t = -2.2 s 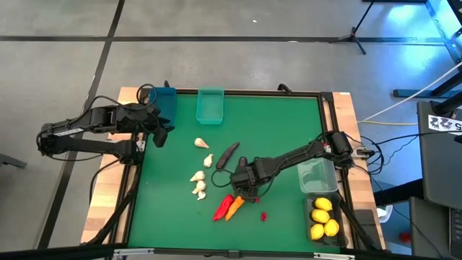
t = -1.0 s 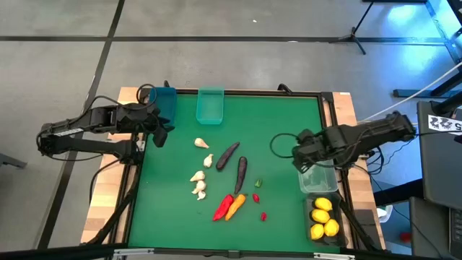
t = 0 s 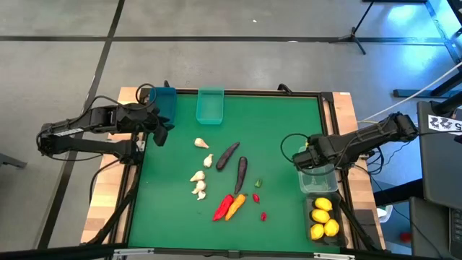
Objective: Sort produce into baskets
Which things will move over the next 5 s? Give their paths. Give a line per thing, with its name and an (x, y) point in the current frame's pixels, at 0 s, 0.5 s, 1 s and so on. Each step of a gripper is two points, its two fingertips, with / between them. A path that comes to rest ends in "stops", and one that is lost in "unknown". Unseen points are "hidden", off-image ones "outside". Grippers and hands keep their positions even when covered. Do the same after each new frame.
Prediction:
beige garlic bulb: (201, 143) (201, 143) (201, 143) (201, 143) (201, 143) (201, 143) (201, 142) (203, 141) (228, 145) (276, 150) hidden
robot's right gripper: (310, 161)/(326, 159) (271, 155)/(284, 153) (223, 143)/(233, 134) (197, 139)/(206, 127) (195, 141)/(203, 130) (199, 146)/(206, 135) (202, 146)/(205, 141) (201, 144)/(203, 140) (229, 152)/(230, 147) (285, 151)/(288, 146) (314, 162)/(319, 162)

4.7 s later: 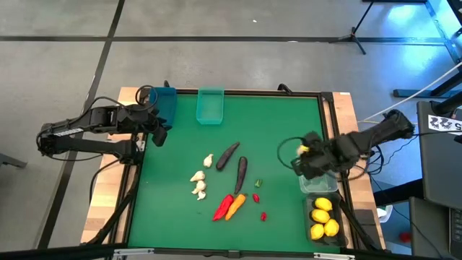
beige garlic bulb: (302, 152) hidden (321, 181) stops
robot's right gripper: (302, 158)/(306, 155) (313, 166)/(320, 165) (295, 166)/(307, 165) (232, 163)/(237, 157) (203, 158)/(206, 147) (201, 161)/(206, 147) (204, 165)/(209, 152) (210, 166)/(216, 154) (208, 164)/(213, 152) (209, 162)/(212, 156) (204, 160)/(206, 154)

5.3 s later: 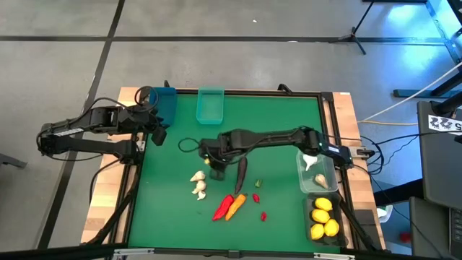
cream garlic bulb: (208, 160) hidden hidden hidden hidden (318, 162) stops
robot's right gripper: (215, 165)/(216, 159) (261, 160)/(263, 152) (311, 161)/(319, 160) (316, 164)/(326, 164) (272, 161)/(282, 159) (221, 160)/(227, 152) (193, 171)/(195, 157) (192, 174)/(195, 161) (194, 178)/(196, 165) (198, 181)/(200, 168) (196, 177)/(198, 167)

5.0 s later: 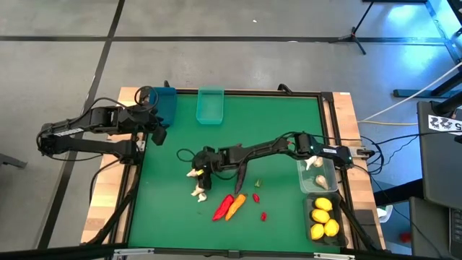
cream garlic bulb: (194, 173) (194, 174) (215, 169) (247, 164) (283, 161) (305, 158) hidden hidden hidden (304, 172) (304, 172)
robot's right gripper: (196, 177)/(198, 167) (195, 178)/(196, 172) (217, 172)/(217, 166) (263, 165)/(266, 158) (307, 164)/(314, 162) (307, 165)/(315, 165) (301, 165)/(311, 165) (288, 169)/(300, 166) (232, 162)/(239, 152) (202, 178)/(203, 163) (189, 190)/(186, 176)

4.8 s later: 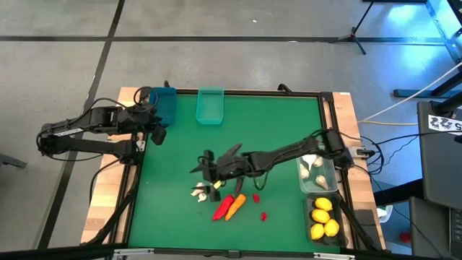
robot's right gripper: (192, 187)/(190, 172) (193, 190)/(190, 177) (198, 194)/(195, 182) (200, 192)/(198, 180) (200, 192)/(199, 181) (196, 189)/(195, 183) (198, 183)/(197, 176) (253, 165)/(253, 158) (299, 167)/(304, 162) (322, 177)/(329, 174) (324, 179)/(336, 173)

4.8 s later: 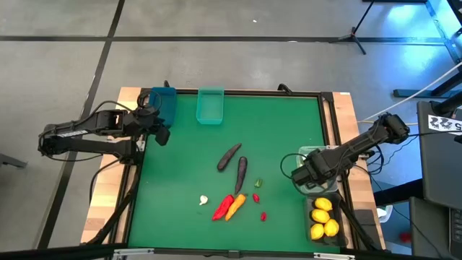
small white garlic bulb: (204, 199) (204, 199) (204, 199) (204, 199) (204, 199) (204, 199) (204, 199) (203, 199) (201, 197) (206, 178) (238, 164)
robot's right gripper: (326, 179)/(334, 175) (317, 181)/(330, 175) (245, 174)/(251, 164) (209, 190)/(210, 175) (202, 205)/(198, 191) (203, 208)/(199, 195) (203, 208)/(200, 196) (204, 206)/(201, 195) (201, 202)/(200, 196) (202, 183)/(201, 176) (235, 169)/(235, 162)

